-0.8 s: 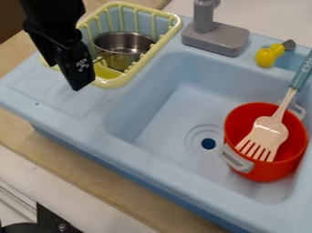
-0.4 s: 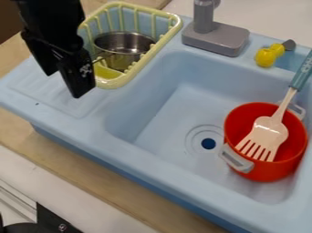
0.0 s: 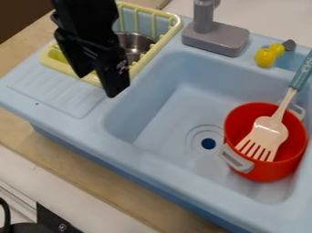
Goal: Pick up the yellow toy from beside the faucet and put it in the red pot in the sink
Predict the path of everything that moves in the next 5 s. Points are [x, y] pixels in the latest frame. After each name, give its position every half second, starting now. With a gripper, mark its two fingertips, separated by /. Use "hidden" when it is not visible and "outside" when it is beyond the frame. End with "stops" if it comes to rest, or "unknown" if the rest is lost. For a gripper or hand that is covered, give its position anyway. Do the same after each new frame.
yellow-handled toy utensil: [273, 53] [273, 53] [273, 53] [273, 53] [273, 53] [273, 53] [273, 53] [273, 53] [276, 54] [272, 53] [263, 53]
black robot gripper: [81, 77]/[112, 97] [125, 66]/[160, 84] [169, 54]/[208, 72] [213, 43]/[256, 59] [230, 41]/[272, 57] [239, 41]/[280, 58] [250, 46]/[290, 62] [253, 51]/[292, 68] [262, 57]/[292, 71] [261, 58]/[284, 69] [252, 60]/[272, 70]

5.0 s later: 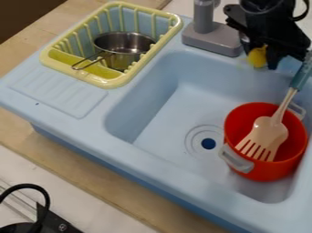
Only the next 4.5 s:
yellow-handled toy utensil: [263, 53] [238, 59] [215, 72] [236, 104] [254, 121] [269, 133] [268, 134] [270, 146] [269, 150] [269, 151]
cream spatula with teal handle: [275, 118] [275, 118] [275, 118] [276, 118] [277, 118] [277, 118] [276, 119] [267, 114] stops
black robot gripper: [252, 60]/[272, 70] [227, 68]/[248, 77] [205, 82]/[226, 92] [226, 110]/[250, 123] [242, 123]/[269, 138] [256, 130]/[285, 149] [254, 131]/[284, 150] [246, 121]/[289, 151] [237, 125]/[282, 160] [219, 125]/[263, 157]

